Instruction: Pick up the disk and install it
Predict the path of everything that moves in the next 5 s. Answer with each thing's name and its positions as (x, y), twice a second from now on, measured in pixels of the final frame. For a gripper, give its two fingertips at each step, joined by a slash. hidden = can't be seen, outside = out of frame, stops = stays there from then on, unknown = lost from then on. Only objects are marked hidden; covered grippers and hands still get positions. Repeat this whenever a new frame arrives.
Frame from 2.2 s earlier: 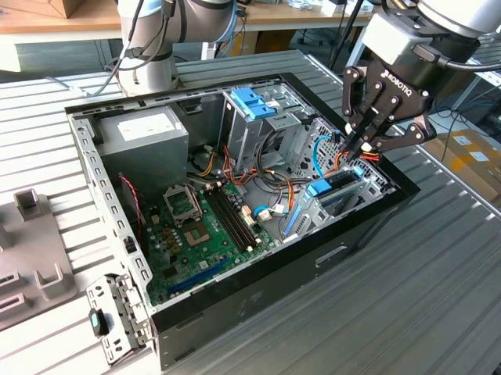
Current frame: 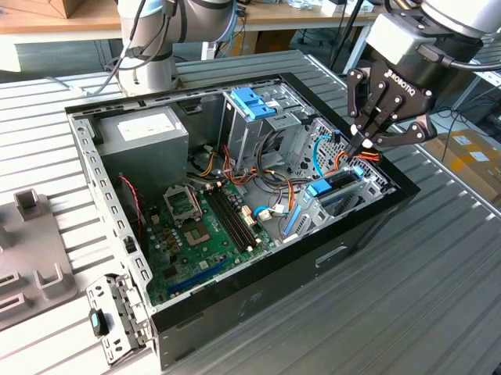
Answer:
gripper: (354, 151)/(354, 152) (355, 151)/(356, 152) (356, 153)/(356, 154) (357, 154)/(357, 154) (360, 153)/(360, 153) (363, 152)/(364, 152) (366, 151)/(366, 152) (368, 152)/(368, 152) (367, 148)/(367, 149) (368, 147)/(368, 147) (372, 147)/(372, 148)

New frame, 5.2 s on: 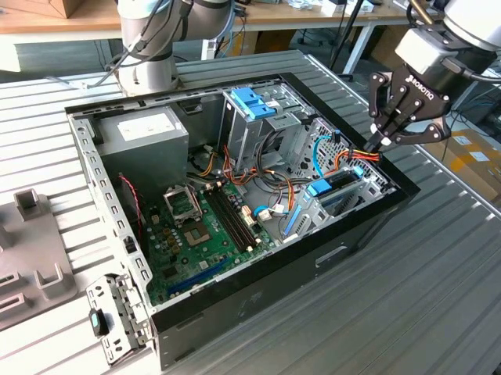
gripper: (372, 147)/(373, 147) (374, 148)/(374, 148) (376, 149)/(376, 149) (378, 149)/(379, 150) (382, 149)/(382, 150) stops

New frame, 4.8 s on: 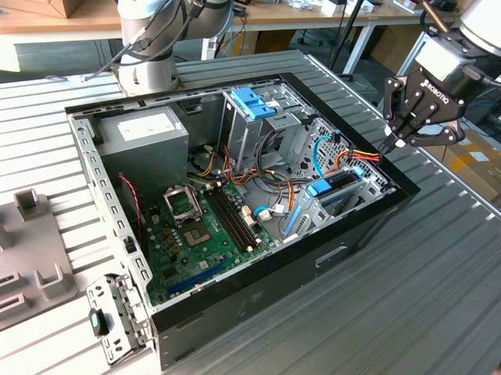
gripper: (386, 149)/(386, 149) (385, 150)/(385, 150) (386, 150)/(386, 151) (386, 150)/(386, 151) (386, 151)/(387, 151) (386, 151)/(387, 151) (381, 146)/(392, 156) stops

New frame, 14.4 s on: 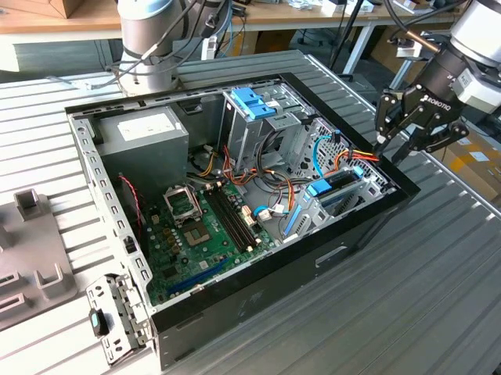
gripper: (378, 152)/(396, 159) (376, 153)/(394, 160) (375, 153)/(393, 161) (375, 154)/(393, 161) (375, 154)/(392, 161) (379, 156)/(388, 160) (381, 157)/(385, 159) (381, 157)/(385, 159) (382, 155)/(386, 156) (380, 153)/(384, 155) (378, 154)/(382, 156)

